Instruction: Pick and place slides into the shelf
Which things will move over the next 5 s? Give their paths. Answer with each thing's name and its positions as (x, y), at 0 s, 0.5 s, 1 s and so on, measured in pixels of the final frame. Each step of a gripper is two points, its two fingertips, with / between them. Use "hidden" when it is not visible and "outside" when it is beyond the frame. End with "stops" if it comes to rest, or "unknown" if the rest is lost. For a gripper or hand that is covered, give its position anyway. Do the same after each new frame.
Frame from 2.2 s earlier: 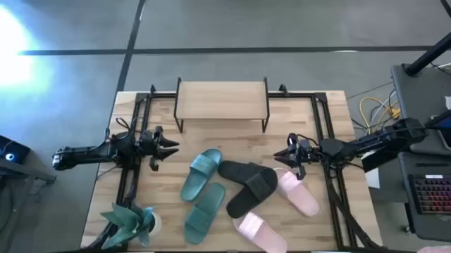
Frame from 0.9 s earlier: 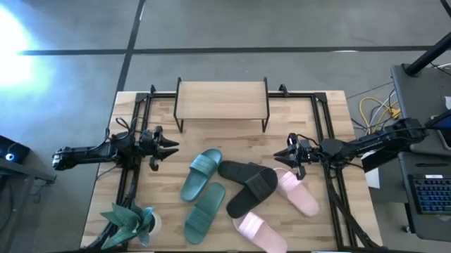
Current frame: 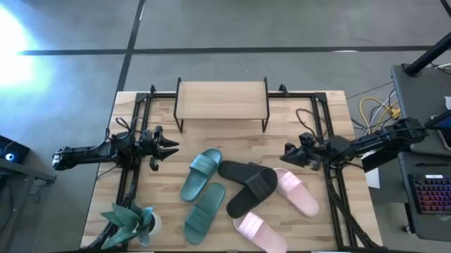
robot's right gripper: (282, 160)/(280, 159) (264, 176)/(264, 174) (260, 191)/(261, 189) (266, 212)/(268, 210) (256, 219)/(258, 216) (256, 217)/(259, 213) (269, 204)/(275, 197) (282, 214)/(291, 213) (286, 193)/(295, 193) (296, 199)/(302, 192) (304, 191)/(305, 183)

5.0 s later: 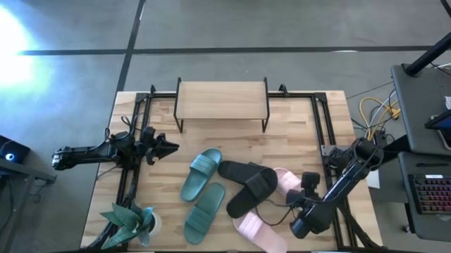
pink slide sandal: (296, 191) (296, 191) (295, 192) (294, 192) (296, 193) (297, 194) (273, 171) (253, 126) (251, 103) (252, 95) (252, 94)
robot's left gripper: (179, 147)/(178, 149) (180, 146)/(180, 148) (180, 144)/(180, 146) (181, 144)/(181, 146) (181, 144)/(181, 146) (181, 144)/(181, 146) (181, 144)/(181, 146) (181, 143)/(181, 145) (180, 139)/(180, 140) (179, 135)/(179, 137) (179, 135)/(179, 137)
robot's right gripper: (304, 191)/(305, 183) (304, 187)/(304, 179) (293, 190)/(293, 181) (293, 190)/(292, 181) (290, 184)/(290, 181) (302, 186)/(302, 186) (275, 169)/(275, 168) (266, 107)/(266, 107) (258, 82)/(258, 82) stops

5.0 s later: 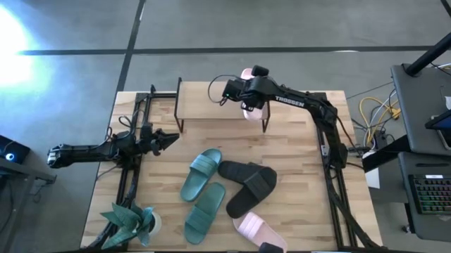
pink slide sandal: (260, 233) (260, 233) (260, 233) (260, 233) (260, 233) (260, 233) (259, 233) (259, 233) (258, 233) (256, 234) (253, 240)
robot's left gripper: (179, 135)/(179, 137) (179, 136)/(179, 137) (179, 136)/(179, 138) (178, 135)/(178, 136) (181, 140)/(180, 142) (183, 144)/(182, 145) (183, 147)/(183, 149) stops
robot's right gripper: (255, 84)/(255, 84) (257, 88)/(259, 83) (257, 115)/(259, 108) (252, 153)/(254, 147) (271, 194)/(274, 188) (269, 231)/(270, 224) (259, 228)/(259, 222) (260, 225)/(259, 219) (257, 223)/(256, 218) (251, 224)/(249, 219) (254, 230)/(254, 230)

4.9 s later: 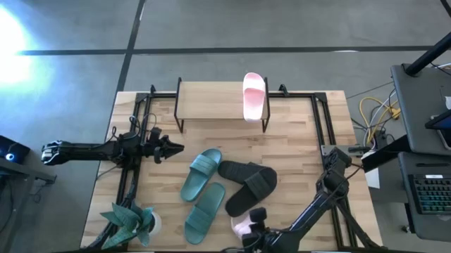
pink slide sandal: (254, 235) (251, 231) (240, 170) (228, 113) (228, 92) (232, 94) stops
robot's left gripper: (184, 148)/(184, 150) (184, 148)/(184, 150) (184, 147)/(184, 149) (176, 129)/(175, 132) (175, 118)/(175, 120) (175, 107)/(176, 110) (180, 103)/(182, 107) (175, 98)/(178, 102) (174, 96)/(177, 100) (182, 101)/(184, 104) (197, 93)/(199, 97)
robot's right gripper: (251, 227)/(251, 227) (252, 226)/(252, 226) (254, 152)/(254, 152) (231, 81)/(231, 81) (230, 78)/(230, 78) (238, 80)/(238, 80) (239, 83)/(239, 83) (238, 86)/(239, 82) (239, 89)/(241, 82) (245, 89)/(247, 82) (265, 73)/(272, 68)

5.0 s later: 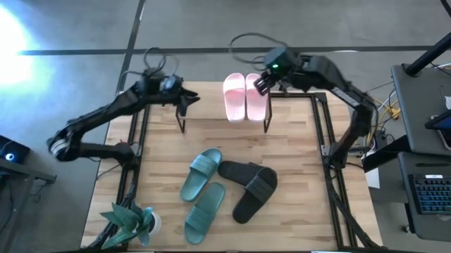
robot's left gripper: (197, 93)/(199, 97) (216, 92)/(217, 95) (222, 92)/(223, 95) (221, 94)/(223, 97) (204, 96)/(205, 100) (178, 114)/(179, 119) (174, 130)/(174, 135) (178, 135)/(177, 140) (182, 139)/(181, 143) (184, 141)/(183, 146) (193, 159)/(193, 164)
robot's right gripper: (265, 73)/(272, 68) (275, 77)/(282, 72) (274, 81)/(282, 76) (275, 80)/(282, 75) (275, 80)/(282, 75) (268, 86)/(274, 80) (259, 118)/(264, 112) (264, 147)/(269, 141) (264, 162)/(269, 156) (272, 161)/(278, 155) (281, 162)/(286, 156)

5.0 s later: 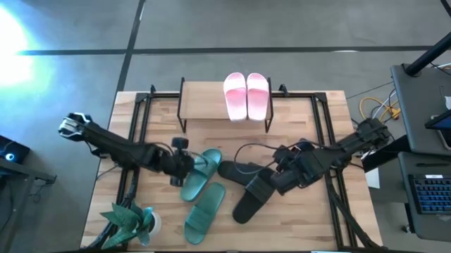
teal slide sandal: (201, 174) (201, 174) (203, 169) (207, 156) (209, 140) stops
robot's left gripper: (193, 159)/(193, 164) (201, 168)/(201, 174) (207, 161)/(207, 165) (206, 137)/(207, 137) (210, 130)/(211, 131) (207, 127)/(210, 134) (208, 149)/(208, 158) (194, 157)/(195, 165) (183, 157)/(183, 165) (176, 154)/(176, 163) (177, 155)/(177, 164)
robot's right gripper: (281, 162)/(286, 156) (282, 160)/(288, 153) (282, 159)/(288, 153) (282, 158)/(288, 152) (281, 157)/(287, 151) (283, 160)/(288, 153) (278, 196)/(281, 188) (266, 206)/(270, 201) (255, 206)/(261, 200) (255, 196)/(261, 191) (253, 191)/(259, 186)

